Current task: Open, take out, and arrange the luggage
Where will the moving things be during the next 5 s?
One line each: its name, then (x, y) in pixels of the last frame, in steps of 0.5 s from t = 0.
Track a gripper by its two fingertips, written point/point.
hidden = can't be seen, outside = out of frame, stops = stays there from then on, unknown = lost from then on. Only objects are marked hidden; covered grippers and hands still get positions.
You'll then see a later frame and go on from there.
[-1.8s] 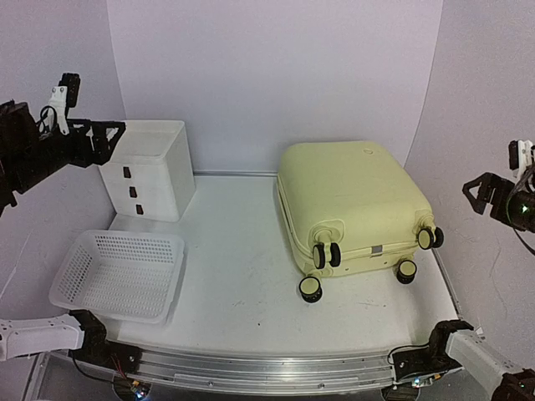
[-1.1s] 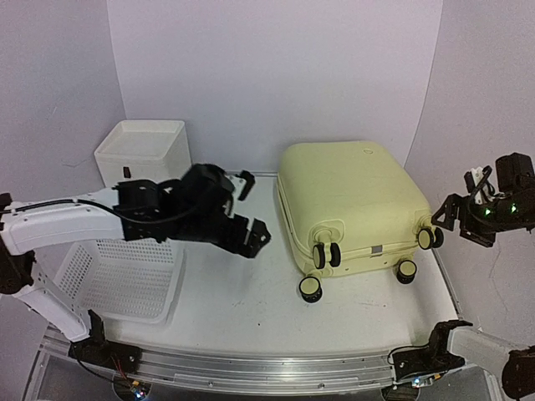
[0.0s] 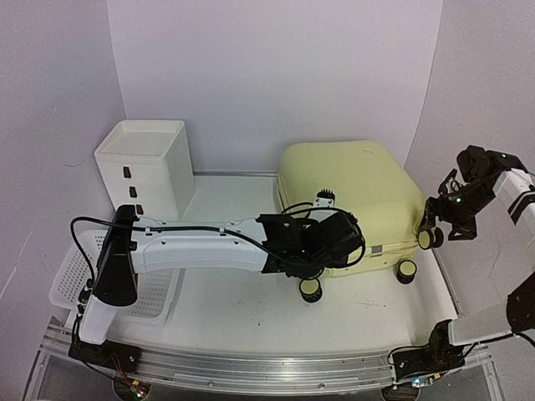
pale yellow suitcase: (352, 209) (346, 209) (324, 208) (308, 208) (308, 208) (308, 208) (308, 208) (306, 210) (307, 223) (309, 228) (314, 229)
robot's left gripper: (305, 237)/(339, 242) (292, 234)/(315, 237) (235, 224)/(260, 232) (200, 194)/(238, 204) (287, 228)/(324, 243) (336, 248)/(371, 265) (345, 254)/(366, 264) (328, 263)/(348, 277) (268, 281)/(298, 306) (218, 222)/(251, 220) (245, 210)/(278, 205)
robot's right gripper: (421, 228)/(449, 238) (410, 234)/(427, 238) (361, 252)/(378, 254) (351, 256)/(381, 245) (389, 240)/(424, 230) (409, 234)/(441, 228) (404, 238)/(437, 232) (385, 216)/(421, 208) (363, 155)/(383, 173) (357, 166)/(372, 185) (377, 196)/(395, 214)

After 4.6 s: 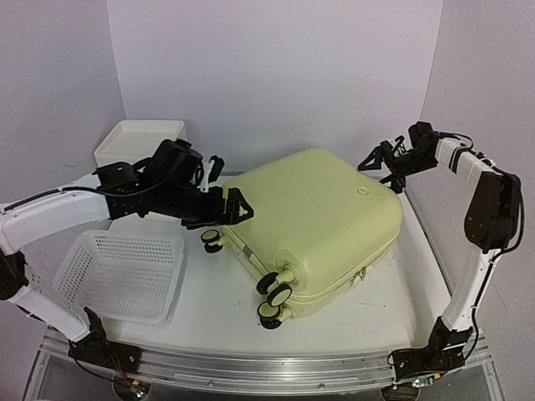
pale yellow suitcase: (309, 229) (315, 229) (320, 228) (326, 228) (326, 228) (326, 226) (327, 221) (333, 203) stops
robot's left gripper: (221, 220)/(253, 216) (249, 206)/(281, 201) (271, 178)/(299, 175) (233, 180)/(264, 185) (246, 264)/(272, 278) (267, 272)/(290, 283) (272, 253)/(296, 260) (266, 221)/(294, 225) (231, 233)/(256, 238) (220, 244)/(244, 251) (210, 239)/(232, 248)
robot's right gripper: (358, 169)/(373, 188) (380, 201)/(400, 219) (385, 213)/(404, 234) (385, 212)/(409, 228) (369, 228)/(402, 225) (340, 249)/(375, 238) (338, 256)/(375, 244) (346, 246)/(382, 236) (332, 266)/(353, 262) (335, 249)/(348, 249) (333, 248)/(340, 248)

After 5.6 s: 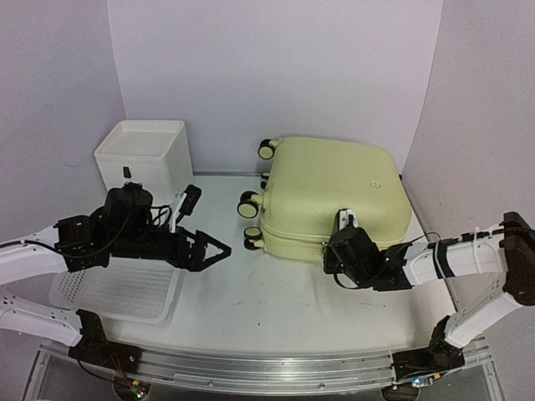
pale yellow suitcase: (331, 200) (331, 200) (331, 200) (331, 200) (329, 203) (326, 207) (321, 211) (318, 211) (312, 207) (306, 204) (304, 204)
robot's left gripper: (207, 244)/(230, 251) (223, 213)/(252, 192) (245, 229)/(262, 195) (254, 221)/(262, 197) (252, 219)/(261, 196) (245, 213)/(253, 191) (234, 211)/(242, 190) (227, 210)/(236, 189) (222, 208)/(231, 187) (218, 207)/(227, 187) (216, 205)/(225, 186)
robot's right gripper: (333, 247)/(334, 247) (336, 249)/(336, 249) (337, 250)/(337, 250) (339, 250)/(339, 250) (352, 255)/(352, 255) (377, 264)/(377, 264) (386, 269)/(386, 269) (387, 268)/(387, 267) (386, 258)/(386, 258) (384, 250)/(384, 250) (382, 248)/(382, 248)

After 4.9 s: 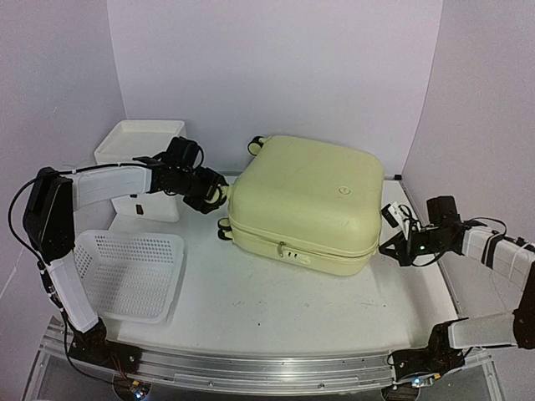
pale yellow suitcase: (304, 204) (304, 203) (310, 196) (299, 202) (297, 205) (301, 212) (302, 213) (302, 214) stops
robot's left gripper: (216, 205)/(225, 186) (216, 204)/(227, 185) (212, 185)/(218, 178) (223, 174)/(249, 166) (227, 185)/(258, 179) (317, 191)/(345, 224) (280, 219)/(315, 240) (186, 190)/(220, 170) (190, 204)/(214, 179) (208, 207)/(225, 186) (212, 201)/(223, 188)
robot's right gripper: (382, 248)/(382, 248) (383, 238)/(383, 238) (386, 218)/(386, 218) (370, 239)/(371, 239) (367, 246)/(367, 246) (361, 261)/(362, 261) (366, 261)/(366, 261) (367, 262)/(367, 262) (370, 265)/(370, 265) stops

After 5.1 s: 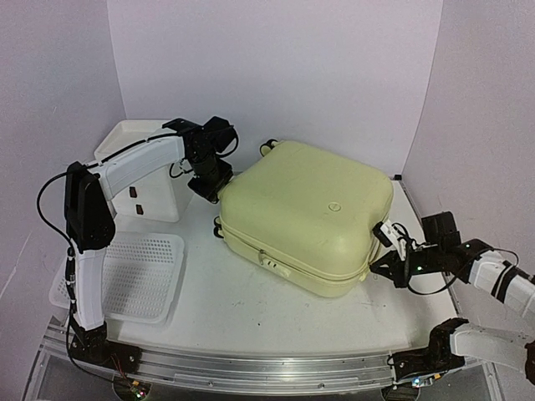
pale yellow suitcase: (305, 217) (304, 216) (304, 216) (304, 214) (303, 208) (301, 205) (300, 206) (300, 207) (299, 211) stops
robot's left gripper: (212, 200)/(223, 187) (212, 200)/(222, 188) (211, 200)/(222, 187) (211, 200)/(222, 187) (212, 194)/(223, 182) (212, 191)/(223, 179) (210, 189)/(222, 177) (210, 190)/(222, 178) (179, 202)/(214, 189) (232, 247)/(256, 259) (250, 257)/(264, 272)
robot's right gripper: (372, 267)/(372, 267) (375, 250)/(375, 249) (390, 224)/(390, 224) (393, 206)/(393, 206) (385, 193)/(385, 193) (372, 182)/(373, 182) (379, 186)/(390, 174) (401, 195)/(427, 201) (384, 232)/(411, 247) (348, 245)/(379, 243) (352, 242)/(384, 239)

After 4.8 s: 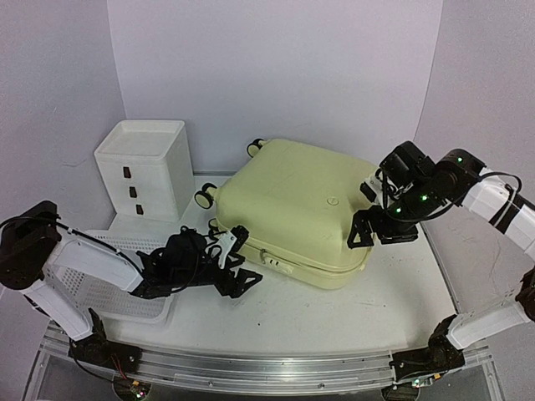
pale yellow suitcase: (298, 212) (298, 212) (298, 212) (298, 212) (298, 212) (297, 212) (297, 211) (297, 211) (297, 211) (308, 212) (314, 213)
robot's left gripper: (244, 260)/(261, 277) (254, 252)/(266, 263) (259, 254)/(267, 261) (264, 254)/(268, 257) (266, 253)/(267, 254) (261, 253)/(261, 254) (260, 253)/(260, 253) (261, 252)/(261, 252) (260, 252)/(261, 252) (245, 243)/(245, 243) (236, 238)/(236, 238)
robot's right gripper: (349, 244)/(382, 241) (358, 242)/(390, 239) (359, 244)/(390, 241) (357, 243)/(389, 240) (357, 243)/(388, 241) (358, 246)/(391, 241) (379, 240)/(396, 250) (365, 245)/(374, 253) (367, 248)/(370, 250) (384, 244)/(386, 246) (390, 244)/(392, 246)

